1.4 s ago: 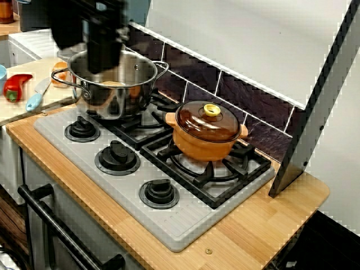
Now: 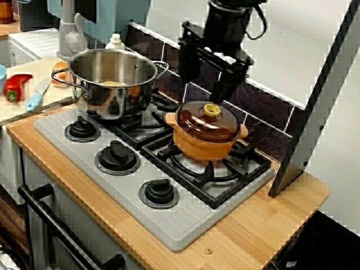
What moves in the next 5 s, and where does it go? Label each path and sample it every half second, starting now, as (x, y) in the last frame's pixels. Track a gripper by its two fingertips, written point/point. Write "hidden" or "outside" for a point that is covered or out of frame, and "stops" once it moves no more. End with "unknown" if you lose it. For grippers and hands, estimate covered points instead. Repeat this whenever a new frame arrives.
glass lid with yellow knob: (208, 121) (208, 121) (208, 121) (208, 121) (208, 121) (208, 121) (207, 121) (207, 121) (206, 116) (207, 103) (207, 83)
black robot gripper: (187, 80)/(218, 101) (204, 90)/(235, 111) (206, 94)/(236, 115) (202, 97)/(231, 118) (202, 98)/(230, 120) (200, 101)/(228, 122) (198, 104)/(224, 125) (203, 109)/(217, 120) (202, 104)/(217, 115) (202, 92)/(218, 102) (201, 73)/(217, 82)

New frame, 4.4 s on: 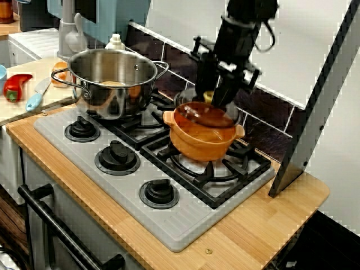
glass lid with yellow knob: (206, 107) (207, 87) (196, 54) (166, 35) (137, 16) (121, 10) (110, 5) (100, 1) (90, 1) (87, 6) (81, 12)
black robot gripper: (202, 96)/(218, 106) (201, 76)/(217, 86) (190, 41)/(207, 49) (159, 22)/(176, 29) (128, 2)/(145, 9) (112, 0)/(129, 2) outside outside outside (77, 0)/(92, 2) (73, 1)/(87, 7)

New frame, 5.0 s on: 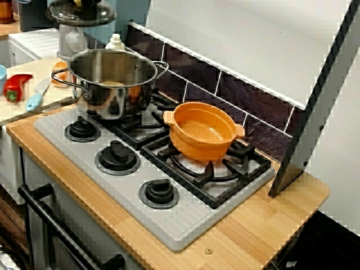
glass lid with yellow knob: (81, 12) (101, 32) (121, 51) (133, 74) (136, 97) (129, 109) (131, 116) (132, 122) (131, 127) (128, 130) (125, 134)
black robot gripper: (73, 1)/(87, 7) (92, 19)/(108, 27) (111, 38)/(128, 46) (124, 60)/(141, 70) (127, 85)/(142, 98) (120, 96)/(135, 110) (122, 103)/(137, 116) (124, 110)/(139, 123) (122, 114)/(137, 127) (120, 117)/(135, 130) (118, 120)/(132, 133)

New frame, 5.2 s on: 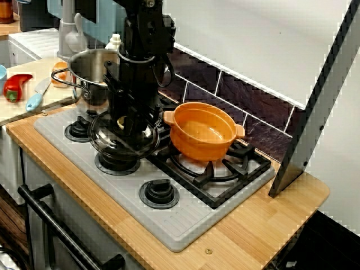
glass lid with yellow knob: (124, 135) (125, 136) (126, 137) (120, 144) (108, 155) (98, 165) stops
black robot gripper: (117, 121)/(131, 134) (118, 123)/(132, 136) (120, 124)/(134, 138) (119, 122)/(136, 139) (116, 120)/(137, 143) (115, 115)/(140, 142) (123, 97)/(150, 121) (140, 91)/(166, 114) (163, 94)/(186, 118) (181, 100)/(202, 125) (195, 107)/(215, 133)

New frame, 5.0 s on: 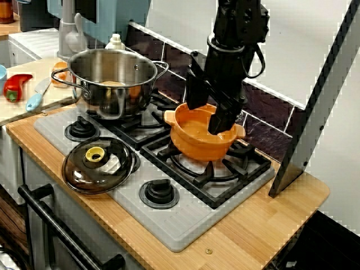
orange pot: (204, 131) (204, 131) (204, 131) (204, 131) (204, 131) (204, 131) (203, 131) (201, 130) (196, 123) (194, 120) (196, 124)
black robot gripper: (195, 107)/(215, 133) (201, 113)/(219, 139) (206, 117)/(222, 144) (209, 124)/(226, 152) (211, 131)/(227, 159) (210, 137)/(225, 165) (210, 140)/(220, 159) (209, 140)/(215, 154) (206, 133)/(211, 147) (206, 129)/(211, 144) (207, 133)/(213, 148)

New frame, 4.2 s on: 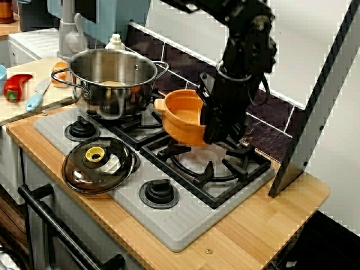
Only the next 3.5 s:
orange pot: (193, 118) (195, 122) (196, 125) (198, 127) (199, 129) (201, 130) (202, 132) (201, 135)
black robot gripper: (205, 127)/(210, 142) (206, 131)/(212, 146) (208, 135)/(214, 150) (209, 137)/(215, 152) (210, 138)/(217, 153) (212, 139)/(218, 154) (211, 139)/(221, 157) (208, 139)/(226, 163)

